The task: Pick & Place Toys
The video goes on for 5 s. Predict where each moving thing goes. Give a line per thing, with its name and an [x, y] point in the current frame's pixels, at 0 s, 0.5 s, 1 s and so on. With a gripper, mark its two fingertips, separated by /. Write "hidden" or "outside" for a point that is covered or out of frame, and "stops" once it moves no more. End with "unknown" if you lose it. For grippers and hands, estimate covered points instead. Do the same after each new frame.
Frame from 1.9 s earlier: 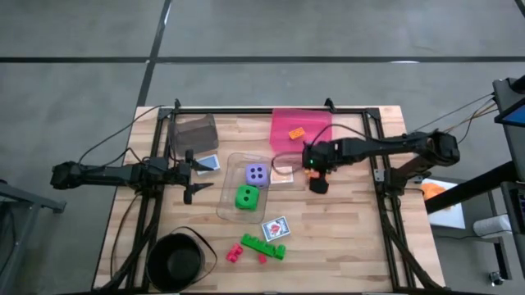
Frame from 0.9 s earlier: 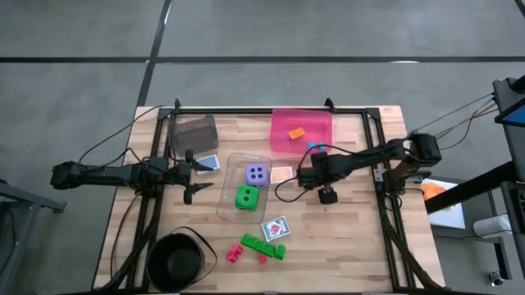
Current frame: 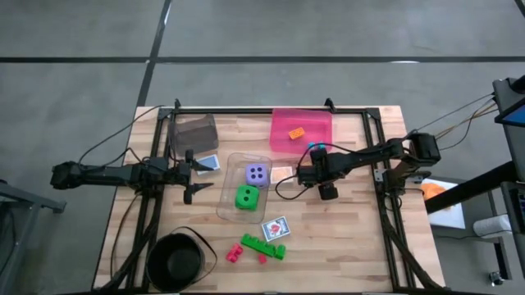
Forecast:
large orange block: hidden hidden hidden hidden [283, 197] [271, 189] [272, 155] [284, 127] [294, 125] [299, 126] [302, 128]
robot's right gripper: [322, 183]/[318, 167] [323, 182]/[319, 167] [321, 183]/[320, 176] [318, 189]/[318, 182] [287, 204]/[286, 196] [270, 197]/[269, 189] [270, 160]/[271, 153] [284, 134]/[287, 128] [295, 131]/[299, 125] [299, 133]/[303, 128] [303, 135]/[306, 129]

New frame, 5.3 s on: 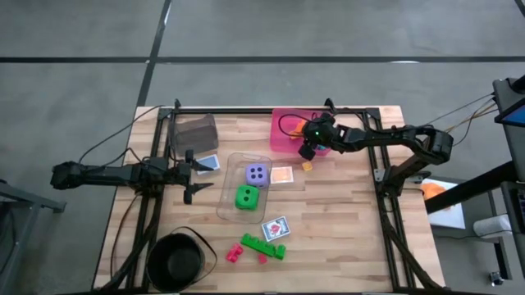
robot's right gripper: [303, 135]/[307, 130] [301, 138]/[309, 127] [283, 136]/[290, 124] [281, 160]/[286, 147] [292, 173]/[302, 162] [299, 174]/[311, 165] [298, 172]/[309, 164] [297, 169]/[309, 161] [294, 166]/[305, 159] [293, 168]/[298, 164] [294, 172]/[299, 167]

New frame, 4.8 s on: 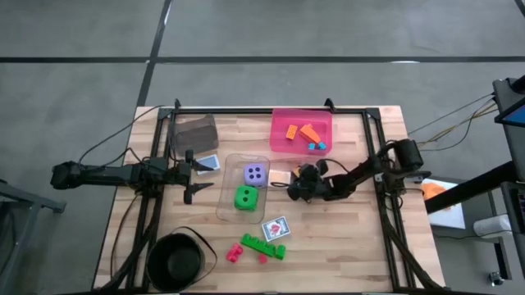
small yellow-orange block: [298, 171] [299, 171] [292, 181] [281, 194] [278, 184] [285, 150] [296, 133] [300, 137] stops
robot's right gripper: [292, 172]/[297, 168] [295, 172]/[300, 167] [283, 182]/[287, 176] [274, 199]/[274, 190] [269, 189]/[271, 181] [278, 146]/[283, 140] [291, 130]/[297, 126] [292, 132]/[300, 126] [283, 136]/[290, 129] [276, 146]/[278, 135] [278, 177]/[280, 162]

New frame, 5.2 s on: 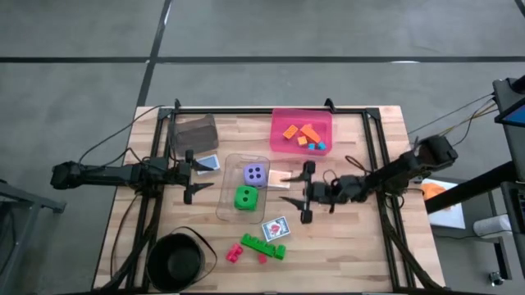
robot's left gripper: [213, 171]/[213, 184] [213, 171]/[213, 184] [213, 170]/[213, 184] [213, 171]/[214, 184] [214, 169]/[213, 180] [213, 171]/[214, 182] [213, 167]/[213, 179] [212, 161]/[212, 174] [213, 163]/[214, 177] [212, 160]/[214, 174] [212, 164]/[212, 179]
robot's right gripper: [279, 195]/[280, 180] [299, 195]/[299, 182] [298, 198]/[298, 185] [287, 201]/[287, 188] [281, 202]/[282, 190] [281, 202]/[282, 190] [281, 200]/[282, 187] [275, 192]/[277, 180] [268, 186]/[271, 174] [268, 186]/[271, 174] [269, 196]/[270, 183]

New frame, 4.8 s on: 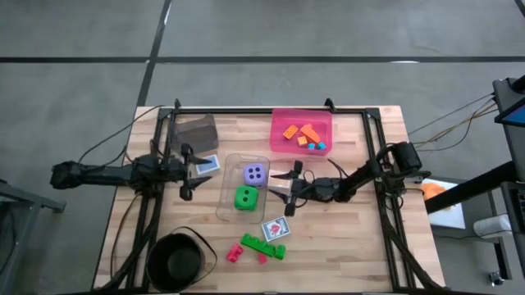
robot's right gripper: [268, 189]/[271, 177] [278, 195]/[279, 182] [282, 194]/[283, 181] [282, 193]/[283, 180] [282, 189]/[284, 177] [281, 187]/[284, 176] [276, 188]/[281, 171] [284, 189]/[289, 171] [286, 187]/[289, 169] [284, 188]/[286, 171] [286, 193]/[288, 177]

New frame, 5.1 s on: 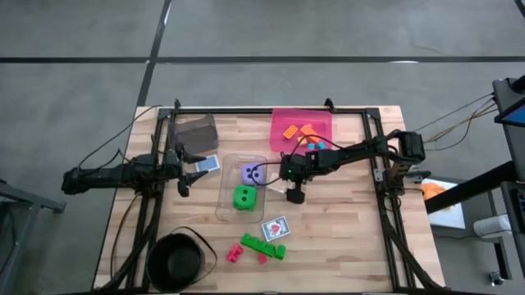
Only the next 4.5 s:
orange and white card box: [280, 182] [287, 184] [293, 184] [294, 184] [293, 184] [293, 183] [293, 182] [292, 181] [288, 182] [284, 183]
robot's right gripper: [288, 195]/[291, 178] [297, 196]/[300, 179] [300, 191]/[303, 174] [302, 191]/[305, 174] [298, 196]/[300, 179] [297, 191]/[301, 174] [295, 189]/[300, 172] [294, 180]/[298, 171] [295, 180]/[296, 178] [286, 188]/[287, 186]

